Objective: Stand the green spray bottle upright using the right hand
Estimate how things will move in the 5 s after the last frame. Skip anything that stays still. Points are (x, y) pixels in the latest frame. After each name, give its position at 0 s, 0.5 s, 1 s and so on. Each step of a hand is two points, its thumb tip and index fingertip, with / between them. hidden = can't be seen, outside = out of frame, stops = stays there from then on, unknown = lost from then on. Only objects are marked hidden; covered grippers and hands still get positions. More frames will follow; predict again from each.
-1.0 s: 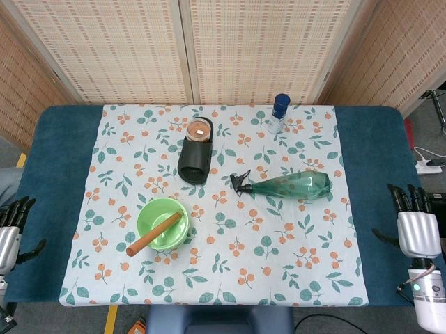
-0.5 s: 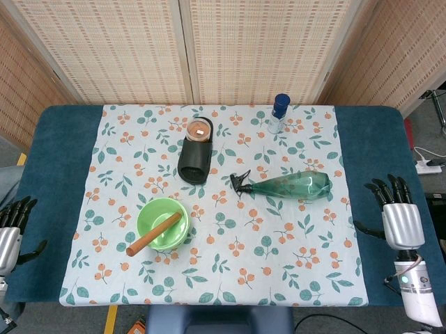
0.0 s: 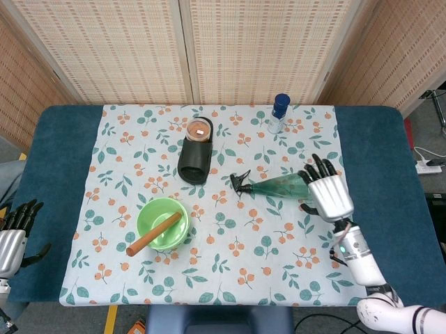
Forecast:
green spray bottle: (290, 186) (290, 186) (290, 186) (290, 186) (290, 186) (290, 186) (289, 186) (283, 184) (284, 181) (279, 183) (277, 185)
left robot hand: (50, 244)/(43, 203) (54, 246)/(47, 204) (54, 247)/(48, 205) (57, 248)/(52, 206) (58, 250)/(53, 207) (60, 253)/(56, 210) (59, 254)/(56, 211) (59, 254)/(55, 211) (59, 255)/(56, 213) (61, 255)/(59, 213) (64, 257)/(62, 215)
right robot hand: (301, 205)/(299, 173) (239, 189)/(249, 174) (249, 189)/(254, 169) (249, 189)/(253, 172) (248, 190)/(251, 174) (247, 190)/(249, 175) (245, 189)/(247, 173) (239, 184)/(243, 168) (248, 185)/(250, 165) (251, 185)/(259, 168) (260, 186)/(271, 170)

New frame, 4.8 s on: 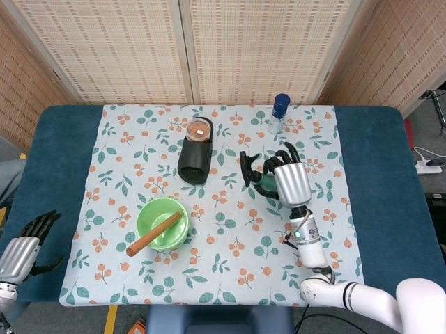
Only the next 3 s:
right robot hand: (254, 186)/(265, 170) (269, 185)/(281, 170) (282, 184)/(295, 170) (284, 183)/(295, 169) (280, 183)/(289, 170) (281, 186)/(293, 166) (282, 189)/(293, 160)

